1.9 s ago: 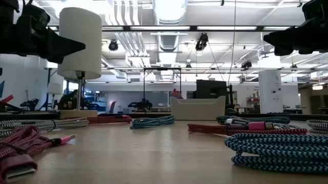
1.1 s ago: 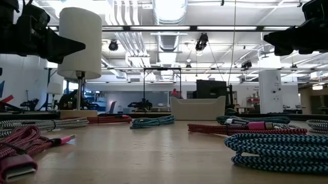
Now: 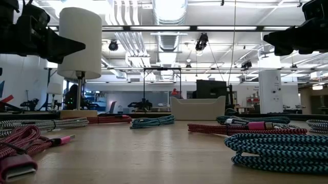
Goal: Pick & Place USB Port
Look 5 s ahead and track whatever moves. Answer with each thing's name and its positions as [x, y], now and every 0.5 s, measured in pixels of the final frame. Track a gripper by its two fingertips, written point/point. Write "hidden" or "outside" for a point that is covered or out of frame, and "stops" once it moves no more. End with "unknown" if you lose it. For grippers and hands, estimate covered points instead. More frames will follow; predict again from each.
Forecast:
robot's left gripper: [83, 53]/[83, 53] [83, 53]/[83, 53] [83, 53]/[83, 53] [83, 53]/[83, 53] [83, 53]/[83, 53] [83, 53]/[83, 53] [83, 53]/[83, 53] [83, 53]/[83, 53] [84, 45]/[84, 45] [84, 36]/[83, 34] [93, 30]/[92, 23]
robot's right gripper: [268, 38]/[264, 39] [267, 38]/[264, 39] [268, 37]/[264, 39] [267, 38]/[264, 39] [268, 37]/[264, 39] [267, 38]/[264, 39] [268, 38]/[264, 39] [267, 38]/[264, 39] [268, 29]/[264, 33] [268, 9]/[265, 13] outside/[248, 6]

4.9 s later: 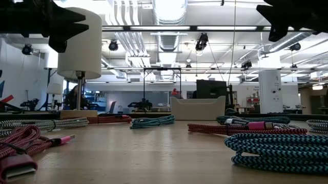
red braided USB cable: [102, 119] [102, 119] [102, 119] [102, 119] [102, 119] [102, 119] [106, 113] [112, 92] [107, 54] hidden hidden
robot's left gripper: [90, 30]/[88, 23] [106, 31]/[105, 26] [112, 58]/[112, 55] [111, 91]/[113, 91] [105, 111]/[108, 113] [102, 119]/[106, 121] [107, 118]/[107, 118] [121, 92]/[121, 92] [109, 41]/[109, 41] [6, 10]/[6, 10] outside
robot's right gripper: [260, 0]/[254, 8] [235, 7]/[231, 15] [223, 40]/[222, 45] [215, 53]/[214, 57] [211, 58]/[212, 62] [211, 61]/[212, 64] stops

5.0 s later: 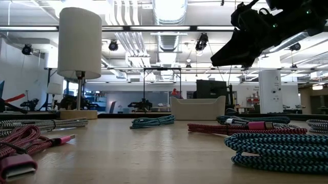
red braided USB cable: [22, 148] [22, 148] [22, 148] [22, 148] [22, 148] [22, 148] [27, 141] [57, 106] [86, 70] [71, 7] [22, 33]
robot's left gripper: outside outside outside outside outside [71, 32]/[53, 22] [50, 128]/outside [32, 157]/[4, 164] [53, 84]/[53, 84] [51, 8]/[51, 8] outside

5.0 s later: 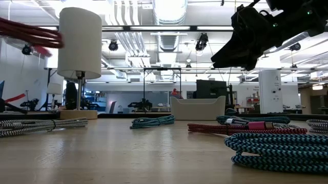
robot's left gripper: outside outside outside outside outside outside outside [69, 32]/[69, 27] [102, 60]/[103, 58] [139, 97]/[145, 97] [145, 127]/[152, 130]
robot's right gripper: [211, 61]/[213, 66] [211, 61]/[213, 66] [211, 61]/[213, 66] [211, 61]/[213, 66] [211, 61]/[213, 66] [211, 61]/[213, 66] [211, 61]/[213, 67] [216, 55]/[217, 62] [218, 55]/[218, 62] [217, 53]/[217, 61] [217, 53]/[217, 61]

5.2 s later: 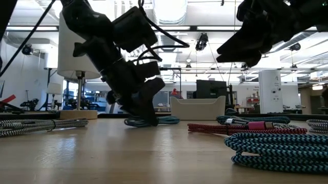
blue braided USB cable: [152, 121] [155, 77] [158, 40] [161, 33] [164, 26] [167, 19] [167, 20] [170, 28] [182, 56] [200, 62] [205, 78]
robot's left gripper: [148, 124]/[151, 125] [157, 80]/[158, 79] [161, 34]/[162, 34] [167, 21]/[167, 21] [165, 24]/[166, 24] [165, 21]/[165, 20] [165, 23]/[166, 22] [164, 31]/[165, 30] [164, 36]/[166, 33] [163, 38]/[166, 35] [163, 40]/[165, 37]
robot's right gripper: [217, 53]/[217, 60] [205, 38]/[204, 45] [197, 26]/[196, 35] [195, 7]/[193, 17] [171, 6]/[171, 14] [175, 9]/[175, 14] [175, 11]/[175, 12] [176, 21]/[176, 21] [185, 50]/[185, 50] [207, 51]/[207, 51] [205, 78]/[205, 78]

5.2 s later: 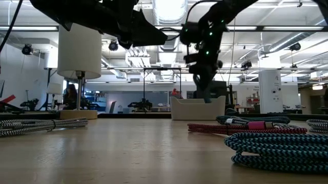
blue braided USB cable: [203, 91] [195, 101] hidden hidden hidden hidden hidden hidden hidden hidden hidden
blue braided USB cable: [253, 120] [253, 120] [253, 120] [253, 120] [253, 120] [253, 120] [253, 120] [250, 119] [250, 119] [228, 97] [198, 67]
robot's left gripper: [162, 42]/[165, 39] [162, 43]/[164, 40] [161, 44]/[164, 42] [161, 45]/[164, 42] [161, 46]/[163, 43] [145, 56]/[146, 53] [137, 56]/[136, 53] stops
robot's right gripper: [203, 90]/[203, 90] [196, 105]/[196, 105] [194, 111]/[194, 110] [193, 107]/[194, 105] [200, 75]/[202, 75] [225, 77]/[226, 78] [238, 112]/[240, 111] [234, 126]/[237, 123] [235, 123]/[235, 123] [223, 100]/[223, 100] [188, 64]/[188, 64]

